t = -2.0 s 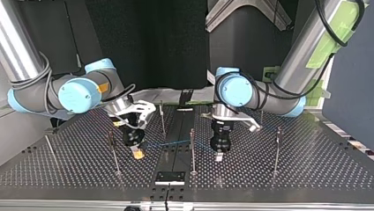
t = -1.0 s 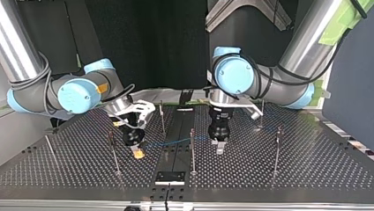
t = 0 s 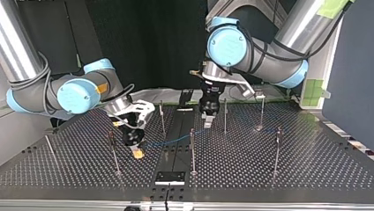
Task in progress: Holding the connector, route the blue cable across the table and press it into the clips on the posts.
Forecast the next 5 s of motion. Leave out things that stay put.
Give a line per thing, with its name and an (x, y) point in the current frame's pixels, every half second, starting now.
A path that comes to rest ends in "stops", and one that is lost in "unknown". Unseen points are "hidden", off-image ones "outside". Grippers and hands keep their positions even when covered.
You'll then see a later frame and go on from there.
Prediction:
robot's left gripper: (206, 122) (191, 120) (171, 114) (172, 127) (173, 133) (175, 143) (173, 152) (172, 148) (172, 147) (173, 141) (173, 128)
robot's right gripper: (142, 149) (140, 149) (137, 151) (136, 151) (136, 151) (136, 151) (136, 151) (136, 151) (136, 151) (138, 150) (144, 138)

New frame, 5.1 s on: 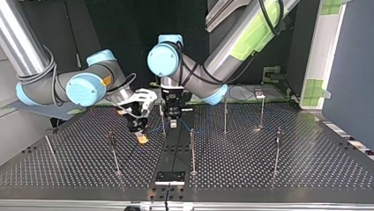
robot's left gripper: (174, 126) (178, 119) (180, 108) (183, 95) (179, 99) (176, 102) (177, 107) (175, 115) (178, 123) (177, 120) (175, 117)
robot's right gripper: (145, 134) (145, 121) (146, 112) (150, 103) (145, 95) (140, 95) (135, 100) (132, 104) (127, 110) (124, 113) (121, 113)

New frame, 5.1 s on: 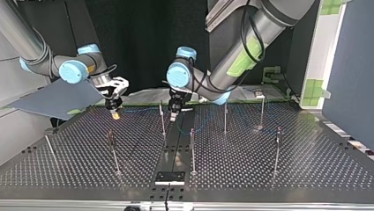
robot's left gripper: (173, 116) (165, 102) (154, 91) (151, 92) (149, 94) (144, 104) (147, 113) (148, 113) (146, 113) (147, 112) (148, 110)

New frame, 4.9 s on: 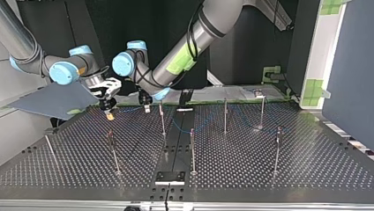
blue cable with connector: (209, 116) (209, 116) (207, 117) (203, 119) (200, 121) (199, 122) (199, 122) (199, 122) (199, 123) (197, 124) (196, 125)
robot's left gripper: (148, 110) (149, 110) (145, 114) (140, 117) (136, 118) (137, 122) (126, 122) (127, 129) (132, 139) (134, 148) (135, 147)
robot's right gripper: (114, 114) (114, 114) (110, 122) (99, 129) (88, 133) (87, 134) (88, 134) (89, 135) (88, 137) (85, 139) (82, 139)

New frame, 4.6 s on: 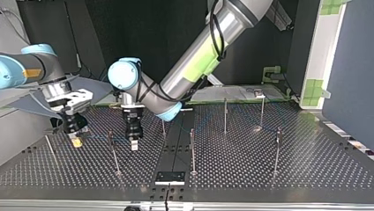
robot's left gripper: (135, 149) (135, 146) (136, 142) (129, 135) (134, 135) (149, 130) (151, 123) (151, 110) (159, 96) (166, 88) (173, 79)

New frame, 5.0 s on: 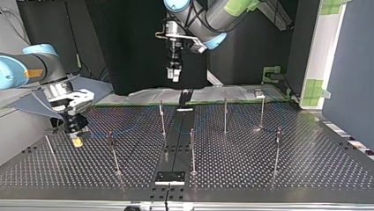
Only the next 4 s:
robot's left gripper: (173, 79) (180, 71) (187, 62) (195, 54) stops

